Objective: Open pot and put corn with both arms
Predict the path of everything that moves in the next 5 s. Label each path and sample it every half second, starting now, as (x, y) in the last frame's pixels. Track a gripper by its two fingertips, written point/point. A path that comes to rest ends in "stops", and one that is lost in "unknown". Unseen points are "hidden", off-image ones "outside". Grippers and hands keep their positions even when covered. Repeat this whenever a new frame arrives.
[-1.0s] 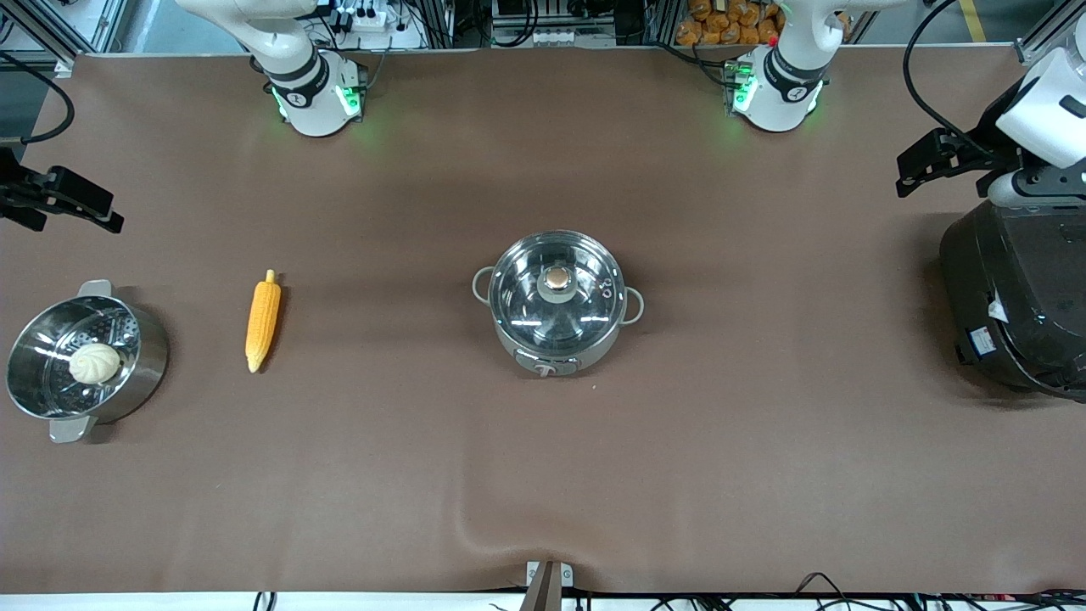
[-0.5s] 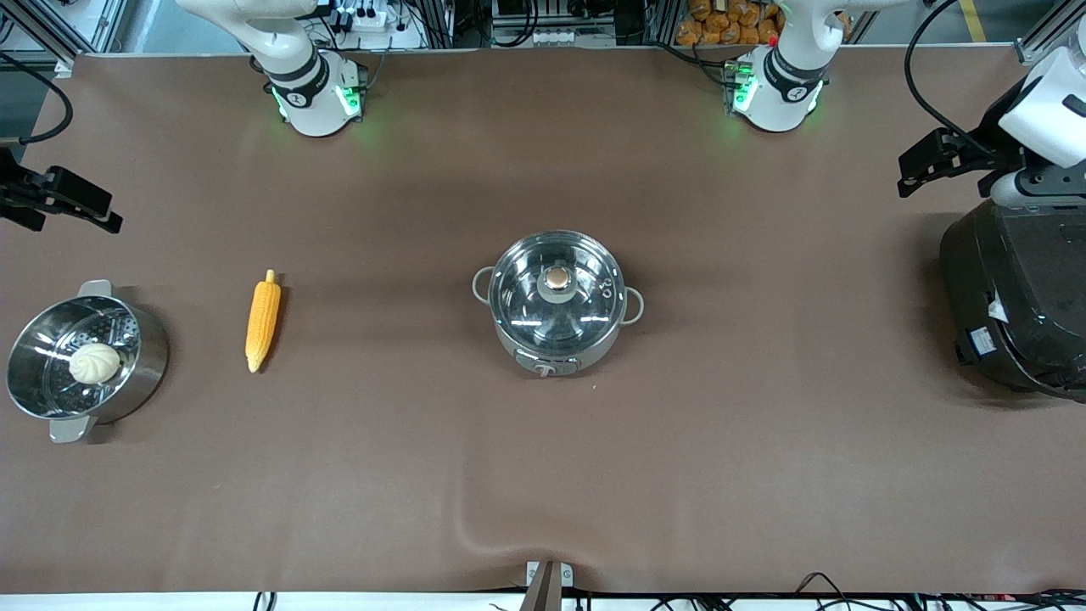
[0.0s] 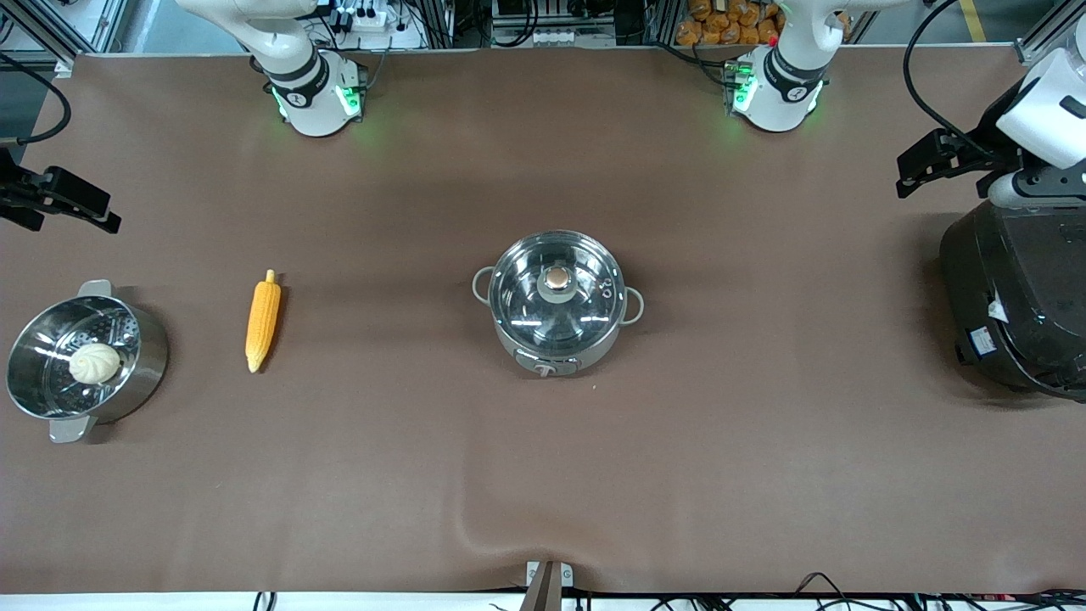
yellow corn cob: (263, 321) (263, 321) (263, 321) (263, 321) (263, 321) (263, 321) (263, 321) (262, 321) (254, 317) (265, 308) (327, 295)
glass pot lid with knob: (557, 290) (557, 290) (557, 290) (557, 290) (557, 290) (557, 290) (557, 290) (557, 290) (557, 290) (562, 290) (581, 291)
robot's left gripper: (901, 193)/(974, 192) (895, 194)/(968, 195) (847, 220)/(916, 220) (740, 265)/(805, 260) (655, 289)/(715, 279) (572, 285)/(629, 275) (536, 281)/(588, 274) (533, 278)/(584, 279) (533, 279)/(583, 282) (542, 284)/(569, 284) (540, 279)/(567, 278)
robot's right gripper: (45, 225)/(116, 227) (44, 222)/(114, 224) (43, 222)/(113, 224) (46, 231)/(116, 233) (99, 291)/(160, 292) (149, 314)/(200, 315) (213, 318)/(256, 315) (233, 318)/(268, 318) (259, 316)/(275, 316) (233, 309)/(250, 307) (299, 298)/(319, 297)

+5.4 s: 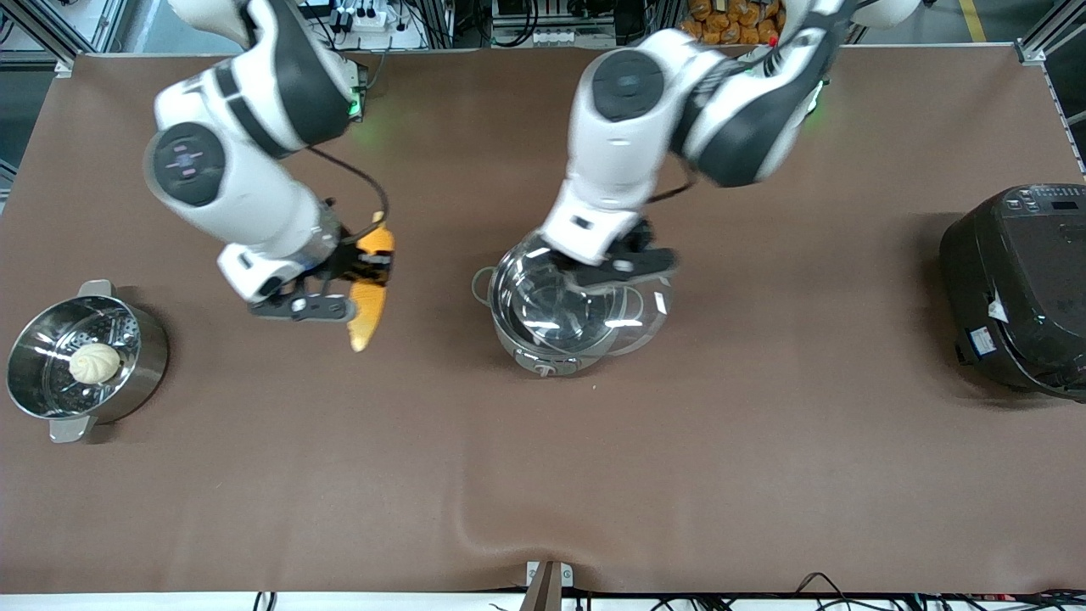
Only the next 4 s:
yellow corn cob: (370, 285) (480, 278) (555, 287) (557, 292) stops
glass pot lid with knob: (594, 292) (753, 347) (790, 355) (773, 369) (755, 383) (743, 392) stops
robot's left gripper: (573, 275)/(603, 269) (749, 345)/(775, 328) (789, 357)/(815, 342) (782, 388)/(805, 374) (740, 393)/(763, 382) (738, 400)/(779, 378) (776, 396)/(823, 371) (827, 303)/(888, 288) (906, 202)/(983, 207)
robot's right gripper: (359, 280)/(379, 280) (476, 271)/(496, 270) (548, 275)/(565, 275) (544, 286)/(564, 286) (493, 287)/(544, 291) (293, 290)/(349, 295) (137, 276)/(196, 286) (103, 240)/(170, 245) (80, 235)/(150, 236)

